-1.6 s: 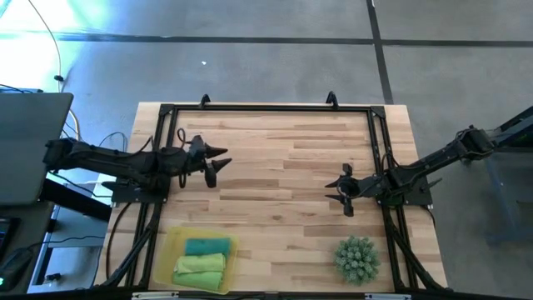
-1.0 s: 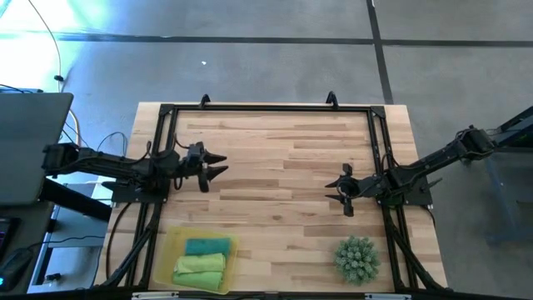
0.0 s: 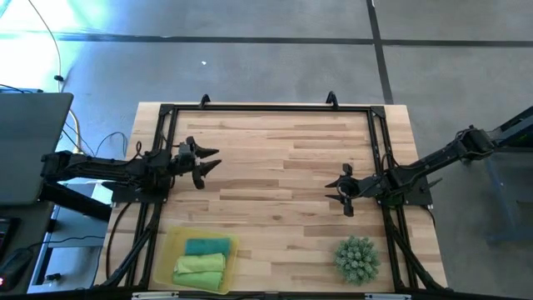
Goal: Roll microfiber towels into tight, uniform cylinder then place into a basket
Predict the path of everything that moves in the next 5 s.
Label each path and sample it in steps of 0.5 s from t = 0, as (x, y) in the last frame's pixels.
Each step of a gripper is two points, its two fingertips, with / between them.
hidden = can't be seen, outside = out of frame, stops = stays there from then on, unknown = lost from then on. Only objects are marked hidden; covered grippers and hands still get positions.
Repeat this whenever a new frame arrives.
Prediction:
robot's left gripper: (221, 152)/(223, 161) (211, 146)/(214, 154) (203, 136)/(207, 143) (207, 143)/(208, 150) (198, 129)/(202, 135) (196, 126)/(201, 132) (193, 123)/(198, 128) stops
robot's right gripper: (325, 195)/(325, 187) (325, 195)/(325, 187) (325, 195)/(325, 187) (325, 195)/(325, 187) (325, 195)/(325, 187) (325, 195)/(325, 187) (325, 195)/(325, 187) (327, 190)/(327, 182) (344, 168)/(344, 159) (347, 150)/(349, 142) (349, 130)/(353, 123)

